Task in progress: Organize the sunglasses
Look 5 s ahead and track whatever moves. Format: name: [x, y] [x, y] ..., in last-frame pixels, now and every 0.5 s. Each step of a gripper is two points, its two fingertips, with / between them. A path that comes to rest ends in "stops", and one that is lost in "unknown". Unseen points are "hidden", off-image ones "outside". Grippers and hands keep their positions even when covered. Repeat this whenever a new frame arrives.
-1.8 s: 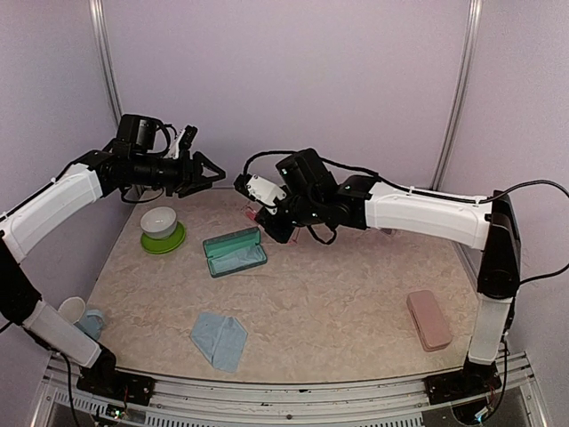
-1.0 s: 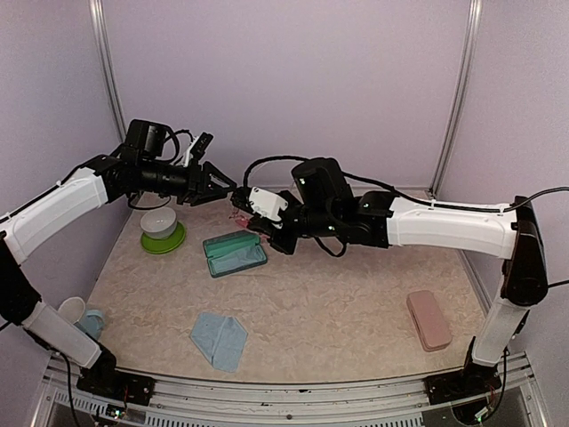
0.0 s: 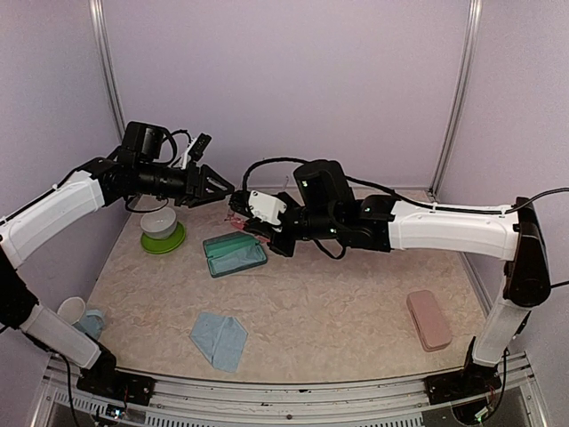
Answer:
red-lensed sunglasses: [250, 224] [248, 223] [246, 225] [244, 223] [242, 222] [241, 222] [234, 223] [213, 206] [203, 206] [202, 204] [201, 202]
robot's left gripper: [226, 195]/[233, 190] [227, 197]/[235, 192] [233, 205]/[242, 201] [235, 207]/[244, 204] [240, 211]/[248, 208] [239, 204]/[247, 201] [211, 172]/[218, 166] [221, 183]/[226, 176] [234, 191]/[236, 184] [235, 187]/[235, 180] [233, 184]/[233, 177]
robot's right gripper: [245, 229]/[245, 228] [244, 228]/[245, 227] [243, 230]/[243, 229] [241, 227]/[241, 226] [240, 226]/[240, 224] [239, 227]/[239, 226] [234, 229]/[234, 228] [209, 209]/[209, 207] [197, 214]/[197, 212] [195, 210]/[195, 208] [196, 207]/[196, 206]

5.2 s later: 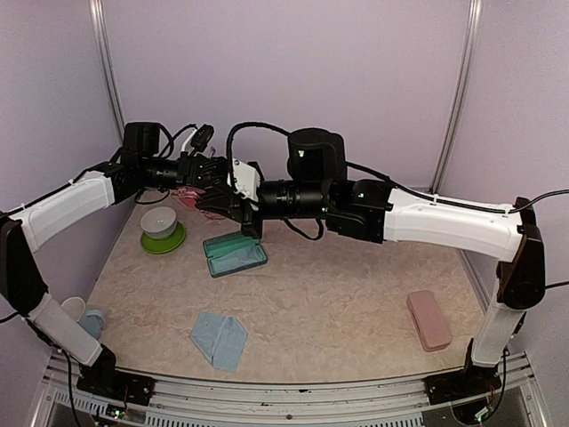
red-lensed sunglasses: [201, 201] [203, 202] [205, 204] [215, 202] [224, 209] [230, 224] hidden hidden hidden hidden hidden
robot's left gripper: [233, 184]/[232, 177] [233, 183]/[231, 178] [231, 185]/[229, 180] [230, 186]/[227, 181] [218, 161]/[219, 154] [180, 165]/[188, 155] [157, 184]/[177, 169] [144, 198]/[168, 182] [141, 207]/[165, 190] stops
robot's right gripper: [197, 205]/[197, 204] [198, 205]/[198, 204] [204, 204]/[205, 203] [211, 201]/[211, 200] [220, 210]/[220, 209] [229, 236]/[229, 235] [228, 250]/[228, 249] [232, 249]/[232, 248] [232, 243]/[232, 242] [227, 248]/[227, 248] [227, 253]/[227, 253]

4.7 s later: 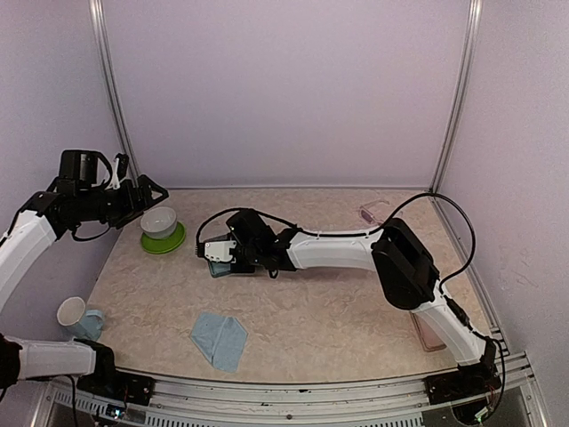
robot's right gripper: [227, 253]/[227, 252] [228, 255]/[228, 253] [229, 264]/[230, 257] [227, 263]/[228, 255] [239, 255]/[242, 250] [239, 253]/[240, 252] [230, 256]/[230, 255] [229, 261]/[229, 261] [229, 257]/[229, 257] [229, 262]/[229, 262] [235, 264]/[235, 264]

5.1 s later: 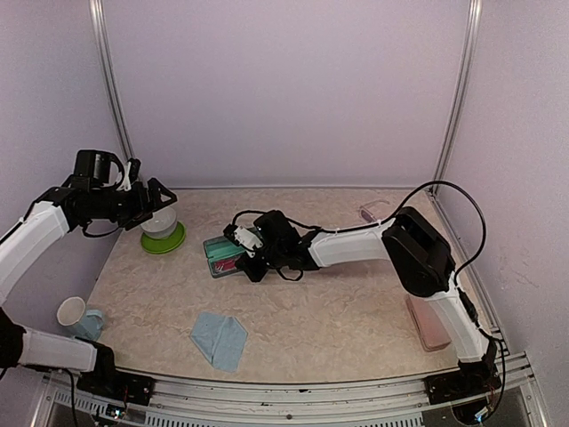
red-lensed sunglasses: [236, 262] [236, 262] [236, 262] [243, 265] [250, 266] [251, 266] [251, 266] [250, 266] [250, 265] [249, 266] hidden
teal glasses case: [235, 252] [235, 252] [235, 252] [240, 257] [245, 260] stops
robot's left gripper: [152, 214]/[175, 198] [171, 212]/[195, 198] [194, 226]/[213, 217] [209, 252]/[225, 247] [209, 267]/[226, 264] [206, 252]/[223, 249] [210, 255]/[226, 252] [216, 254]/[232, 251] [219, 255]/[235, 253] [222, 256]/[238, 254] [229, 264]/[245, 263]
robot's right gripper: [238, 265]/[238, 264] [256, 263]/[259, 259] [279, 276]/[283, 273] [286, 280]/[291, 275] [283, 280]/[292, 273] [271, 268]/[279, 262] [268, 273]/[274, 269] [263, 272]/[267, 270] [262, 271]/[265, 269] stops

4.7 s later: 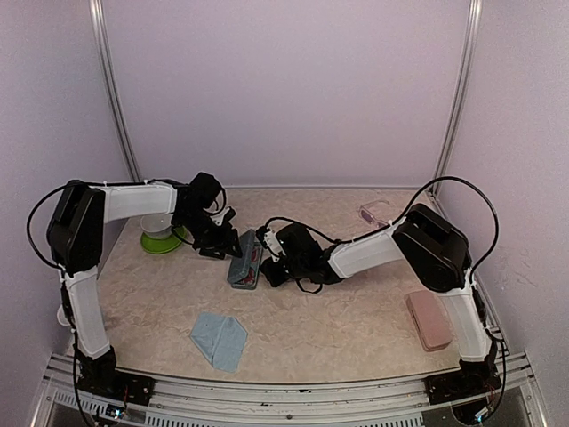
teal glasses case: [245, 261] [244, 264] [244, 264] [244, 264] [234, 265] [218, 267] [200, 269] [189, 271] stops
pink glasses case: [429, 320] [429, 320] [429, 320] [429, 320] [429, 320] [429, 320] [429, 320] [429, 320] [429, 320] [420, 311] [403, 293]
robot's left gripper: [225, 258]/[242, 257] [229, 266]/[246, 265] [223, 260]/[246, 259] [227, 259]/[259, 258] [233, 267]/[261, 266] [234, 267]/[258, 266] [187, 271]/[210, 271] [172, 276]/[203, 275] [175, 257]/[207, 255] [176, 254]/[207, 250] [174, 249]/[206, 245]
robot's right gripper: [260, 271]/[264, 269] [258, 271]/[261, 269] [265, 267]/[273, 261] [294, 240]/[319, 227] [345, 231]/[379, 221] [380, 231]/[416, 229] [384, 263]/[419, 266] [400, 291]/[435, 296] [410, 316]/[446, 322] [414, 315]/[447, 320] [408, 306]/[432, 310]

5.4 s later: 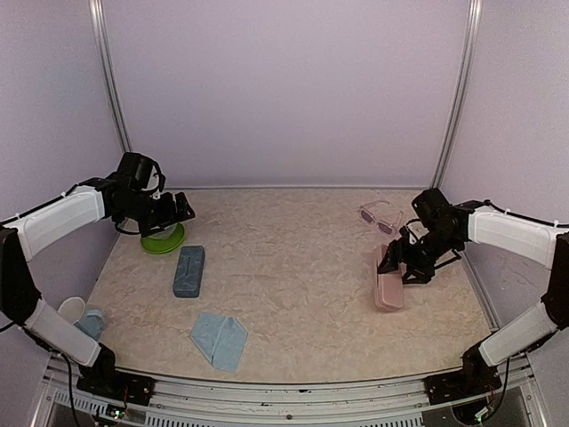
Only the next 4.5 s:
pink glasses case: [389, 278] [360, 240] [334, 207] [330, 204] [329, 218] [326, 225] [321, 222] [313, 218] [301, 205] [296, 202]
robot's left gripper: [166, 228]/[195, 215] [232, 225]/[252, 214] [281, 213]/[289, 196] [277, 183]/[297, 190] [295, 194]/[308, 241] [308, 203]/[315, 253] [317, 204]/[324, 247] [316, 202]/[323, 239] [295, 183]/[308, 212] [283, 177]/[291, 184]
robot's right gripper: [380, 270]/[401, 280] [348, 222]/[362, 237] [333, 197]/[340, 213] [333, 188]/[339, 215] [332, 196]/[337, 227] [326, 202]/[331, 235] [323, 203]/[327, 236] [320, 191]/[325, 237] [356, 191]/[361, 231] [352, 193]/[367, 200]

